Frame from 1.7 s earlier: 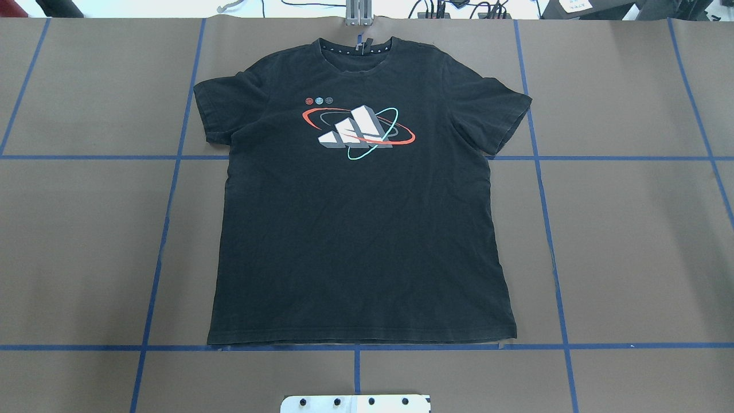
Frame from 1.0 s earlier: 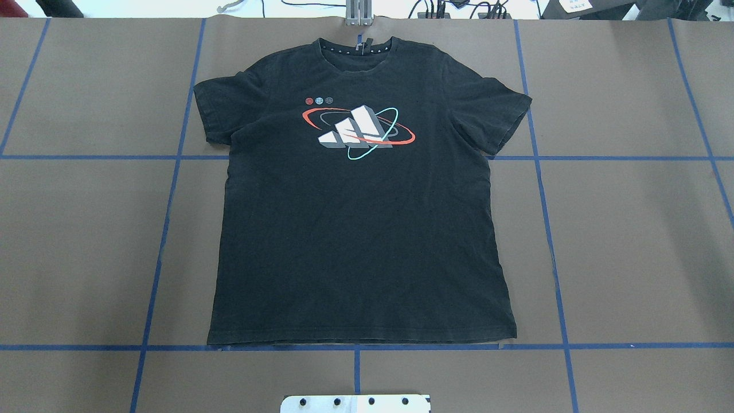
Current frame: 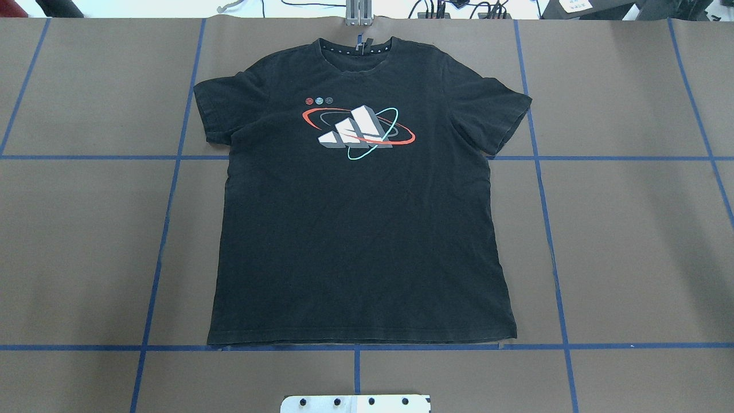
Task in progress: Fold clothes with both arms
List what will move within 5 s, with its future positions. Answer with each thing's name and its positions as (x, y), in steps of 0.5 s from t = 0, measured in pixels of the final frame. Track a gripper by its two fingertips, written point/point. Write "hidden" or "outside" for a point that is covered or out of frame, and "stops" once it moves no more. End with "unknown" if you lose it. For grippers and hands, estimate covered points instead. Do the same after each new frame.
robot's right gripper: outside (683, 130)/(720, 120) (583, 97)/(618, 91) (528, 87)/(558, 85) (515, 94)/(544, 92) (517, 98)/(534, 97) (515, 93)/(516, 93) (465, 86)/(465, 86) (424, 94)/(425, 94) (416, 96)/(418, 96) (404, 94)/(430, 99)

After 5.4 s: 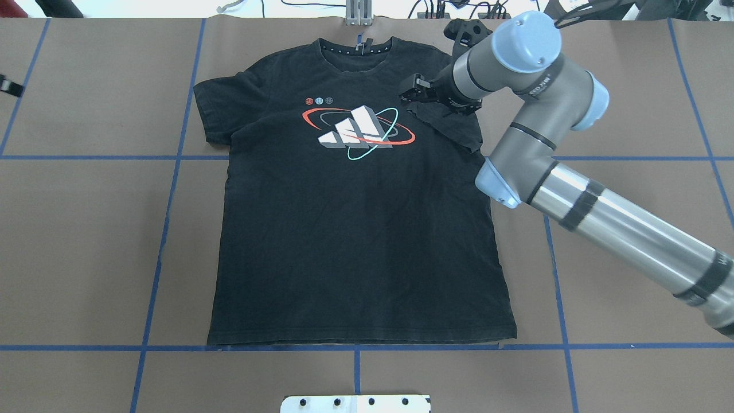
robot's left gripper: outside/(24, 93) (95, 70)/(126, 79) (161, 86)/(187, 88) (180, 82)/(200, 83) (192, 88)/(205, 89) (193, 90)/(205, 91) (195, 91)/(203, 92) (189, 86)/(189, 86) (182, 92)/(182, 92) (221, 89)/(221, 89) (281, 83)/(281, 83)
robot's right gripper: (405, 104)/(442, 114) (442, 138)/(479, 150) (459, 150)/(496, 161) (463, 152)/(500, 163) stops

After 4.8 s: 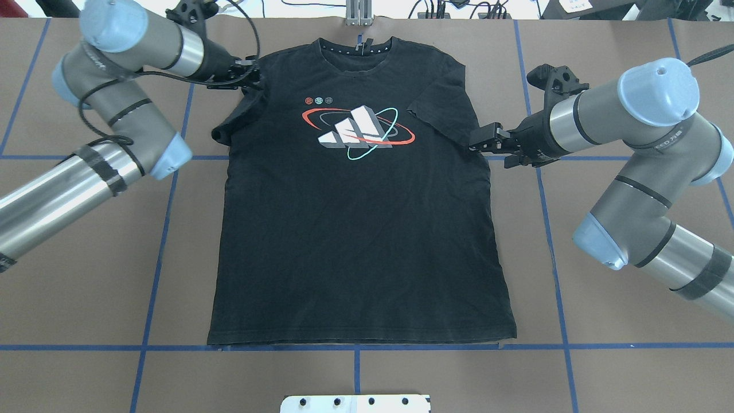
black T-shirt: (358, 196) (360, 197) (360, 197) (360, 197) (360, 197) (360, 197) (360, 198) (364, 202) (367, 206) (371, 211) (373, 213)
robot's left gripper: (262, 86)/(262, 86) (293, 85)/(293, 85) (284, 90)/(301, 85) (253, 116)/(280, 107) (231, 137)/(259, 127) (227, 140)/(256, 129) (224, 139)/(253, 128) (221, 144)/(250, 131) (202, 207)/(231, 189) (188, 297)/(219, 276) (198, 352)/(229, 332)
robot's right gripper: (466, 152)/(503, 163) (467, 152)/(504, 163) (458, 153)/(495, 168) (455, 189)/(493, 208) (488, 253)/(526, 277) (494, 310)/(530, 332) (502, 321)/(524, 334) (516, 329)/(516, 329) (531, 340)/(531, 340) (533, 353)/(533, 353) (533, 354)/(533, 354)

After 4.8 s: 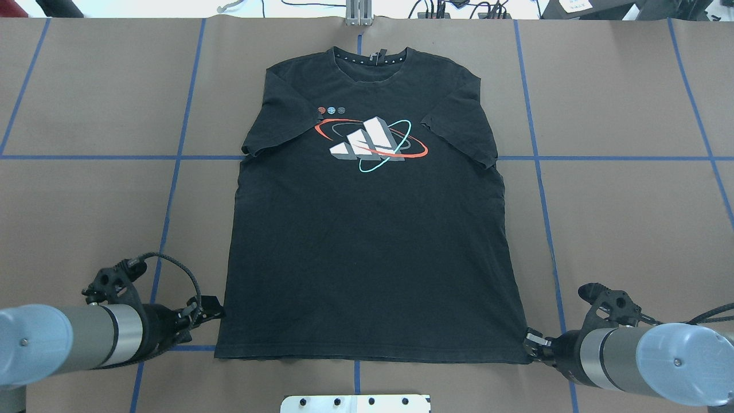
black T-shirt: (373, 213) (373, 213) (373, 213) (373, 213) (373, 214) (371, 219) (369, 223) (368, 227) (366, 208) (364, 177) (362, 162)
robot's left gripper: (192, 335)/(224, 313) (204, 365)/(235, 346) (204, 367)/(231, 350) (213, 361)/(225, 354) (220, 352)/(220, 352) (200, 359)/(200, 359) (193, 385)/(193, 385) (209, 369)/(209, 369) (217, 278)/(217, 278) (210, 181)/(210, 181) (204, 125)/(204, 125)
robot's right gripper: (533, 354)/(533, 354) (533, 354)/(533, 354) (533, 354)/(533, 354) (533, 354)/(534, 354) (535, 353)/(535, 354) (538, 360)/(539, 360) (542, 372)/(543, 372) (545, 355)/(545, 355) (531, 287)/(532, 288) (516, 208)/(516, 208) (521, 154)/(521, 154)

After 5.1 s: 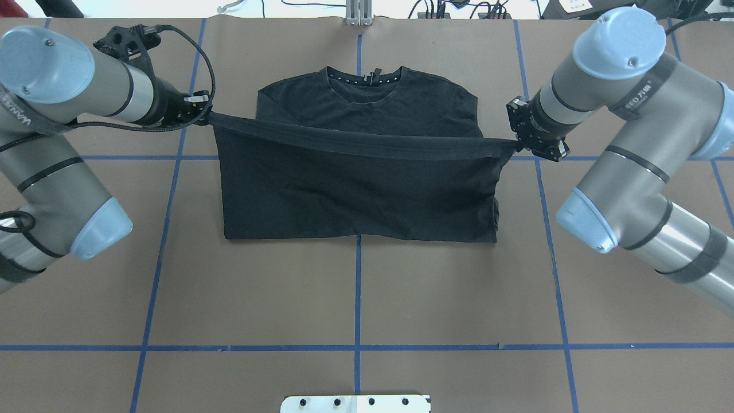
robot's left gripper: (205, 120)/(205, 119) (214, 101)/(214, 101) (224, 94)/(224, 93) (224, 94)/(225, 94) (222, 94)/(223, 93) (215, 94)/(226, 90) (216, 91)/(231, 84) stops
robot's right gripper: (519, 147)/(519, 148) (504, 120)/(504, 121) (495, 112)/(496, 112) (494, 109)/(494, 110) (490, 104)/(491, 104) (482, 95)/(491, 103) (465, 81)/(492, 106) (468, 142)/(497, 172) (475, 194)/(504, 221) (476, 205)/(502, 228) (480, 212)/(496, 227)

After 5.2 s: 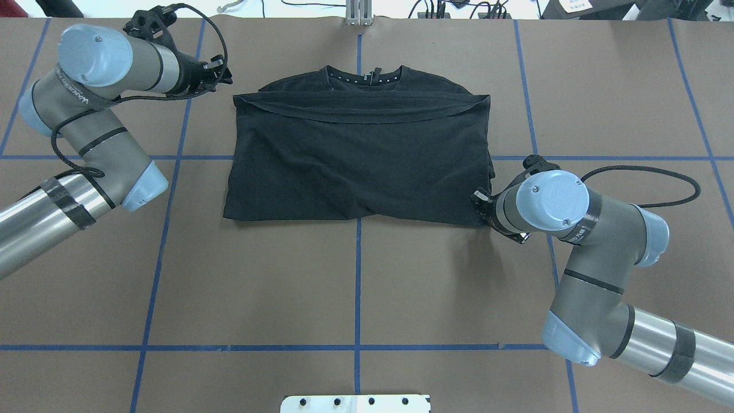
black T-shirt: (361, 149) (361, 149) (361, 149) (361, 149) (361, 149) (361, 149) (361, 149) (371, 160) (383, 175) (395, 199) (406, 234)
robot's left gripper: (215, 88)/(230, 80) (213, 89)/(228, 81) (212, 89)/(228, 81) (212, 88)/(227, 81) (212, 89)/(228, 81) (210, 89)/(226, 81) (210, 89)/(225, 81) (211, 89)/(226, 81) (219, 88)/(234, 79) (231, 98)/(246, 87) (236, 106)/(250, 95)
robot's right gripper: (484, 217)/(491, 223) (488, 219)/(488, 219) (496, 222)/(496, 223) (487, 214)/(492, 218) (479, 207)/(500, 225) (481, 209)/(498, 223) (488, 215)/(490, 216) (495, 218)/(495, 218) (516, 241)/(516, 241) (499, 339)/(499, 339) outside

